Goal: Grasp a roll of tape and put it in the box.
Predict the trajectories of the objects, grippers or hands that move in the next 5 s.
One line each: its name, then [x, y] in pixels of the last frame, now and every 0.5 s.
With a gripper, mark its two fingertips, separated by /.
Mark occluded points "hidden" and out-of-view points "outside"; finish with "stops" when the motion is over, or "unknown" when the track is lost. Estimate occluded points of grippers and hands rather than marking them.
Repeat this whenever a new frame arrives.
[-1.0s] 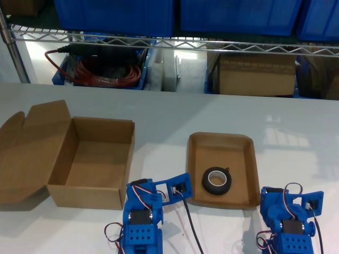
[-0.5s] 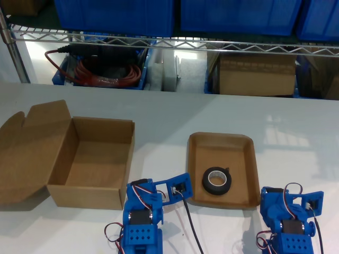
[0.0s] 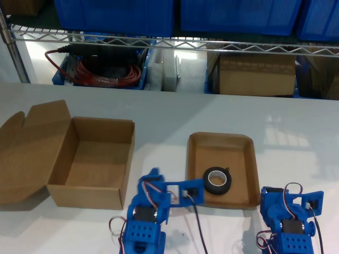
black tape roll: [217, 180] [217, 180] [217, 180] [217, 182] [205, 166] [191, 147] [176, 127] [143, 141] [110, 155] [91, 164] [91, 164]
left gripper: [154, 170]/[158, 170] [189, 171]/[195, 175] [202, 177]/[215, 183] [205, 178]/[215, 183] [195, 163]/[203, 167] [180, 144]/[188, 147] [166, 125]/[173, 127] [138, 139]/[148, 138] [110, 153]/[123, 149] [103, 164]/[117, 160] [128, 171]/[139, 169]

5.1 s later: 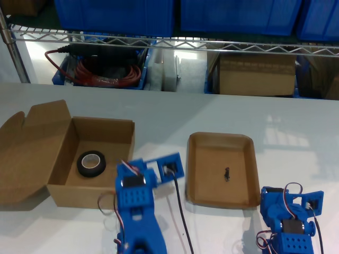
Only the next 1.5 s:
left gripper: [133, 173]/[143, 170] [146, 188]/[150, 187] [147, 195]/[152, 194] [148, 195]/[153, 194]

